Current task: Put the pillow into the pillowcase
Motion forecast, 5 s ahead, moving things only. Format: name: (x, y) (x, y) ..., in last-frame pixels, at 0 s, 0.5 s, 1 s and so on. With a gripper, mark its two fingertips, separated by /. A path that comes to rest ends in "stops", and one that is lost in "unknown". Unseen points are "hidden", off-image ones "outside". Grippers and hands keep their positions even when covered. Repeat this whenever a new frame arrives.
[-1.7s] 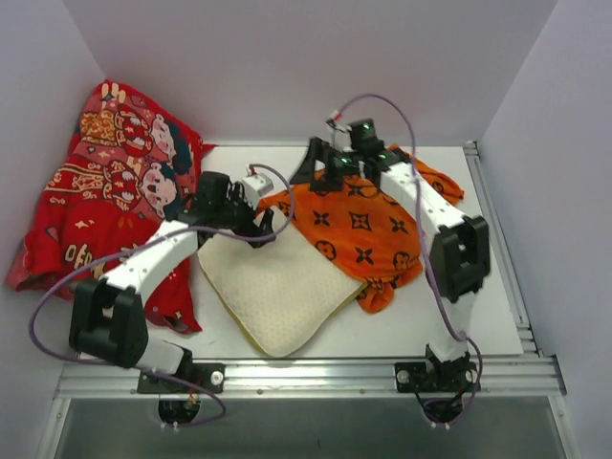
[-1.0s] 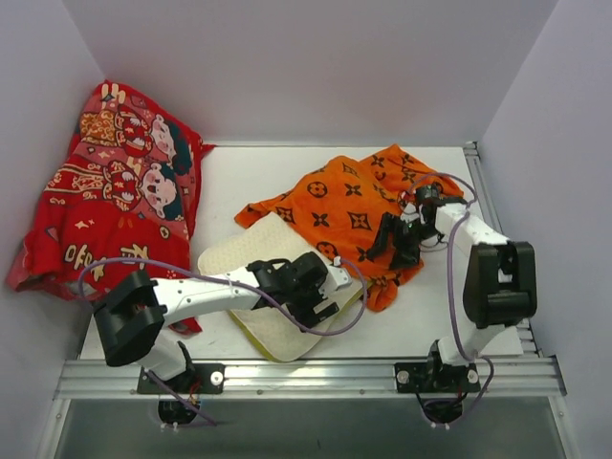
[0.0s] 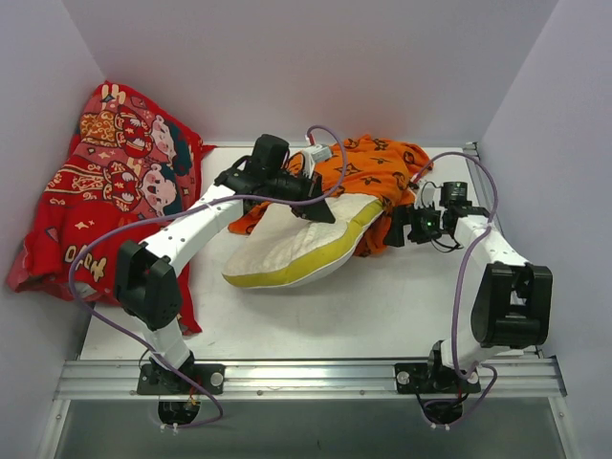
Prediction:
white pillow with yellow band: (314, 229) (323, 232) (328, 235) (318, 237) (319, 238) (321, 242) (308, 260) (303, 273) (348, 279) (366, 281) (369, 277)
orange patterned pillowcase: (354, 186) (372, 192) (383, 198) (364, 206) (368, 207) (368, 207) (373, 229) (370, 245) (407, 251) (423, 253) (422, 250)
robot's left gripper: (335, 219)/(335, 219) (337, 204)/(337, 204) (346, 241)/(346, 241) (312, 243)/(331, 257) (265, 279)/(291, 282) (281, 270)/(286, 270) (261, 241)/(285, 250) (261, 247)/(271, 253) (325, 246)/(325, 266) (277, 254)/(292, 272) (290, 263)/(306, 270)
robot's right gripper: (384, 243)/(404, 237) (363, 248)/(364, 248) (372, 275)/(374, 274) (376, 243)/(387, 238) (353, 235)/(362, 230) (311, 256)/(311, 256) (319, 292)/(319, 291) (313, 285)/(321, 285) (367, 176)/(386, 177) (316, 223)/(334, 210) (332, 221)/(337, 217)

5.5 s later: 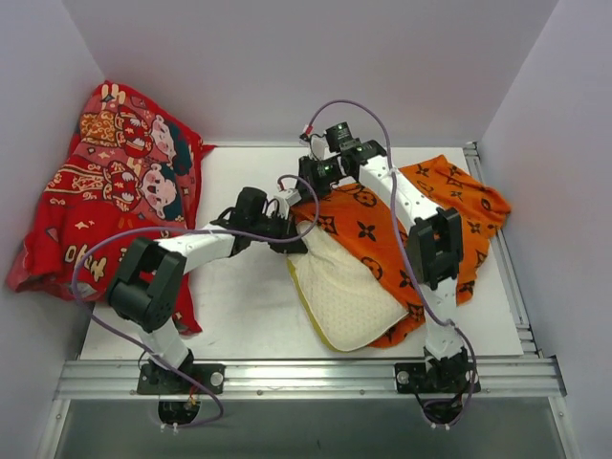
white pillow with yellow band: (371, 268) (345, 228) (341, 224) (346, 216) (352, 204) (352, 205) (349, 199) (349, 196) (364, 209) (364, 222) (366, 227)
orange patterned pillowcase: (406, 236) (367, 189) (359, 186) (362, 184) (366, 181) (364, 178) (370, 180) (373, 187) (390, 193) (390, 205) (394, 205)
robot's left gripper: (308, 250)/(308, 250) (264, 244)/(282, 253) (336, 268)/(336, 303) (353, 274)/(353, 276) (364, 237)/(364, 237) (360, 235)/(360, 235) (356, 225)/(356, 225) (356, 203)/(357, 203) (349, 224)/(349, 225) (296, 239)/(314, 260) (292, 279)/(315, 281)
robot's right gripper: (290, 205)/(290, 205) (268, 205)/(279, 209) (396, 236)/(413, 246) (392, 275)/(405, 287) (394, 278)/(394, 278) (412, 268)/(419, 268) (401, 253)/(410, 264) (379, 252)/(379, 252) (383, 263)/(383, 263) (385, 232)/(392, 233) (372, 255)/(382, 249)

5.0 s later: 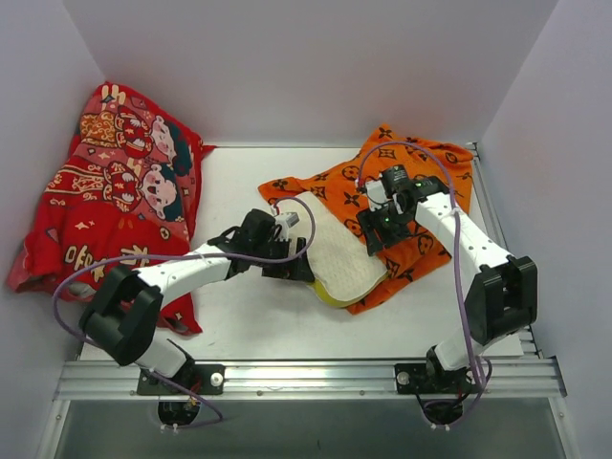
white pillow with yellow band: (366, 228) (368, 224) (370, 222) (357, 242) (354, 252) (354, 251) (354, 249) (362, 247) (367, 236) (369, 217) (369, 209)
orange patterned pillowcase: (394, 206) (395, 204) (395, 202) (406, 238) (406, 247) (407, 245) (407, 243) (409, 242) (402, 226) (389, 198) (384, 187)
robot's left gripper: (291, 276)/(314, 279) (299, 276)/(316, 275) (304, 272)/(314, 270) (307, 266)/(307, 266) (269, 243)/(287, 244) (275, 235)/(296, 233) (275, 232)/(297, 232) (293, 234)/(299, 233) (322, 235)/(322, 235) (288, 219)/(301, 229) (348, 247)/(348, 281)
robot's right gripper: (370, 254)/(381, 248) (374, 257)/(384, 252) (377, 257)/(377, 257) (326, 252)/(326, 252) (330, 263)/(336, 261) (329, 184)/(345, 180) (325, 188)/(342, 184) (318, 199)/(318, 199) (291, 178)/(291, 178) (311, 187)/(324, 190) (396, 253)/(412, 260)

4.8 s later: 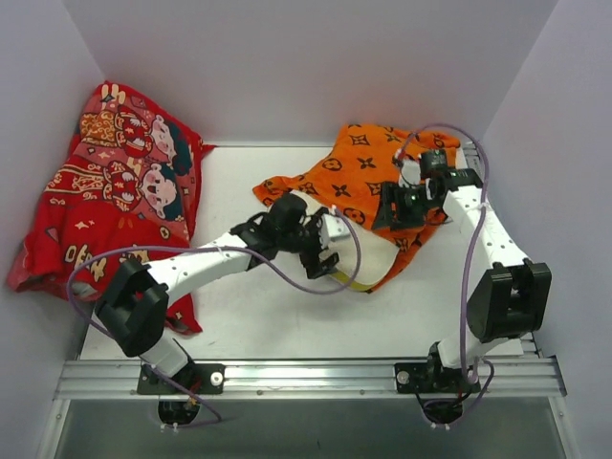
white pillow with yellow band: (369, 211) (368, 205) (366, 200) (374, 199) (377, 207) (364, 203) (377, 212) (393, 228) (396, 230) (383, 199) (371, 146)
orange patterned pillowcase: (383, 188) (385, 186) (385, 186) (395, 190) (407, 193) (411, 196) (418, 196) (421, 200) (421, 201) (396, 184) (371, 184)
robot's left gripper: (330, 239)/(337, 270) (359, 265)/(352, 284) (368, 233)/(368, 233) (371, 215)/(371, 215) (351, 225)/(355, 242) (281, 173)/(297, 188) (337, 214)/(344, 237) (275, 169)/(288, 183) (305, 205)/(315, 219) (305, 219)/(305, 219) (237, 74)/(237, 74)
robot's right gripper: (374, 228)/(387, 228) (398, 263)/(414, 275) (385, 266)/(399, 283) (382, 252)/(382, 253) (379, 278)/(379, 278) (408, 260)/(409, 261) (411, 263)/(411, 263) (448, 271)/(448, 271) (453, 276)/(453, 276) (457, 247)/(457, 247) (491, 128)/(491, 128)

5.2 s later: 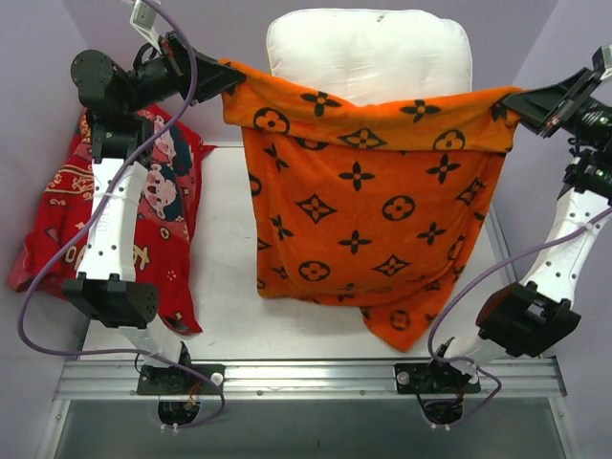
white pillow with yellow band: (369, 124) (373, 109) (371, 97) (352, 145) hidden hidden hidden hidden hidden hidden hidden
orange patterned pillowcase: (368, 196) (370, 174) (361, 122) (343, 178) (342, 139) (216, 157) (197, 222) (295, 260) (355, 274) (335, 250) (321, 234)
robot's left gripper: (240, 70)/(240, 70) (210, 27)/(210, 27) (204, 24)/(204, 24) (192, 15)/(192, 15) outside outside (164, 7)/(164, 7) (431, 170)/(433, 183) (329, 229)/(342, 242) (283, 264)/(292, 266) (245, 165)/(264, 172)
robot's right gripper: (500, 107)/(500, 107) (539, 60)/(539, 60) (553, 58)/(553, 58) (535, 58)/(535, 58) (534, 55)/(535, 55) outside (473, 95)/(480, 99) (525, 126)/(534, 139) (440, 201)/(455, 199) (430, 255)/(436, 253) (389, 230)/(397, 228)

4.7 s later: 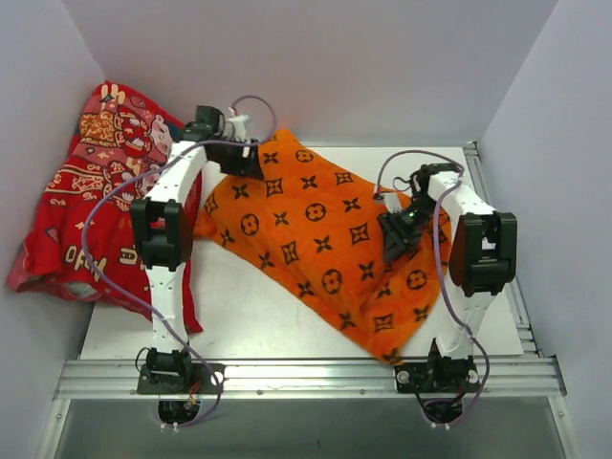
orange patterned pillowcase: (325, 239) (320, 233) (319, 233) (319, 233) (351, 206) (417, 163) (398, 198) (353, 231) (334, 234) (357, 221) (382, 203)
robot's left gripper: (248, 177)/(266, 180) (292, 220)/(306, 241) (323, 305)/(312, 337) (339, 323)/(325, 349) (334, 273)/(334, 273) (317, 108)/(317, 108) (288, 71)/(288, 71) (211, 140)/(238, 140) (231, 175)/(257, 183) (233, 189)/(258, 201) (257, 183)/(280, 195)
robot's right gripper: (385, 262)/(391, 260) (410, 224)/(425, 223) (428, 228)/(451, 229) (424, 238)/(434, 238) (455, 204)/(455, 204) (603, 95)/(603, 95) (600, 19)/(600, 19) (384, 125)/(411, 125) (364, 208)/(383, 197) (420, 227)/(439, 222) (417, 188)/(441, 177)

